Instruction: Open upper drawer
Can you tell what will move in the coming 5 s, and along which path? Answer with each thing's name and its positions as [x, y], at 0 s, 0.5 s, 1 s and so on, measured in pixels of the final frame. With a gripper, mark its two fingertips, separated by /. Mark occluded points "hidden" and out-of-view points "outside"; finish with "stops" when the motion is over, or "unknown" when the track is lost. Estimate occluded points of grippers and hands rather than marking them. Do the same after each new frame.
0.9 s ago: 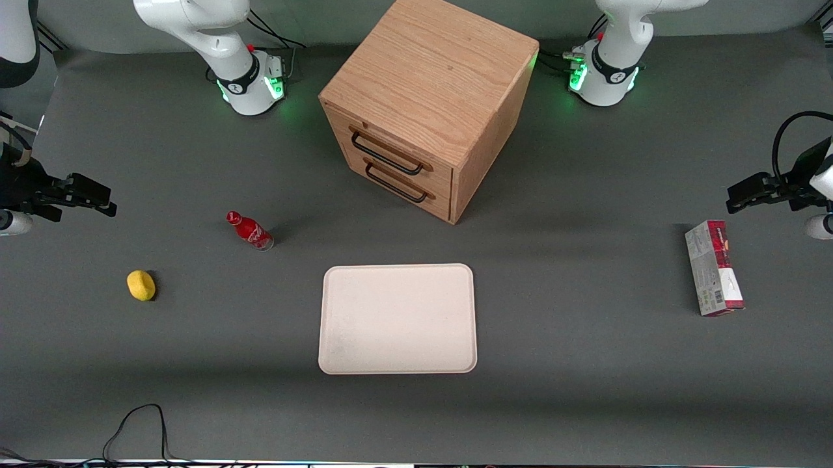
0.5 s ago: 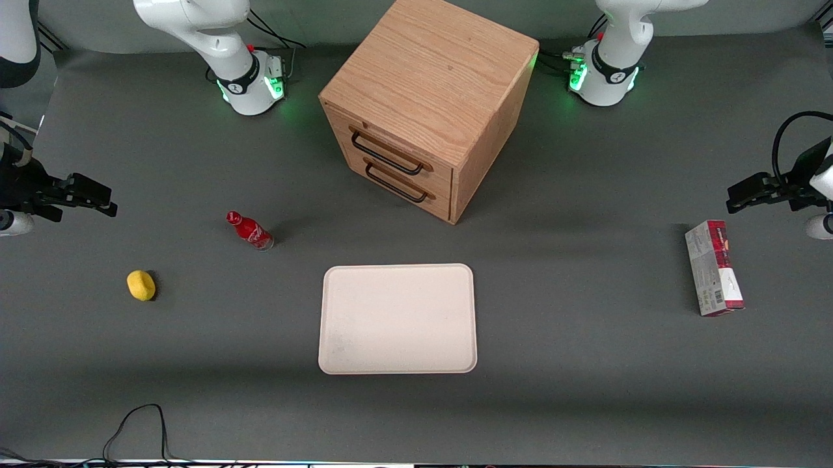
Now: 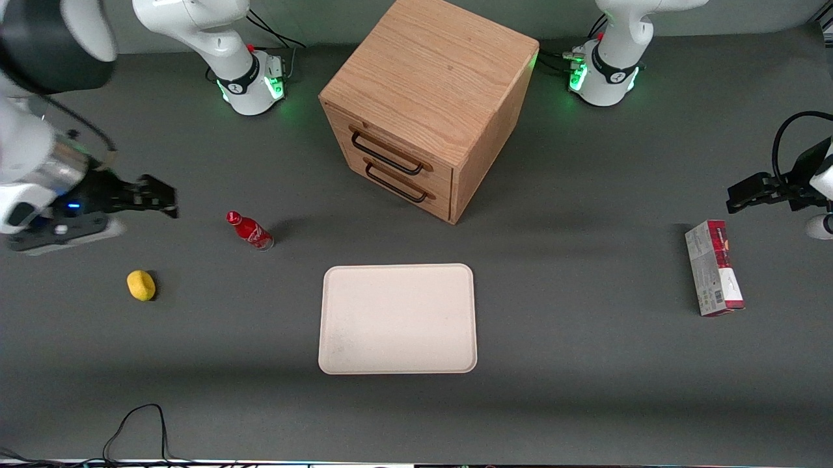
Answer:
gripper: [124, 228]/[175, 215] [253, 218]/[297, 191] [326, 185]/[359, 150] [353, 170]/[381, 133] [359, 169]/[382, 129] [360, 177]/[382, 139] [367, 184]/[388, 148] [369, 188]/[389, 152] [365, 194]/[385, 160] [362, 201]/[383, 167] [359, 206]/[380, 173]

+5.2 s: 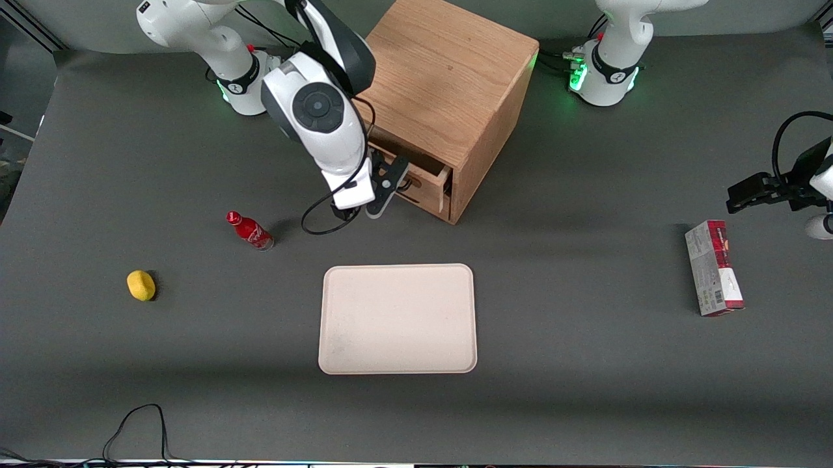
wooden upper drawer with black handle: [409, 118] [395, 140] [385, 157] [375, 172] [370, 183] stops
gripper: [354, 213]/[375, 179] [336, 236]/[356, 201] [328, 255]/[349, 220] [316, 270]/[338, 234] [302, 282]/[326, 246] [299, 283]/[324, 248] [271, 280]/[301, 240] [214, 246]/[258, 209] [148, 220]/[204, 202] [63, 234]/[117, 228] [64, 225]/[114, 222]

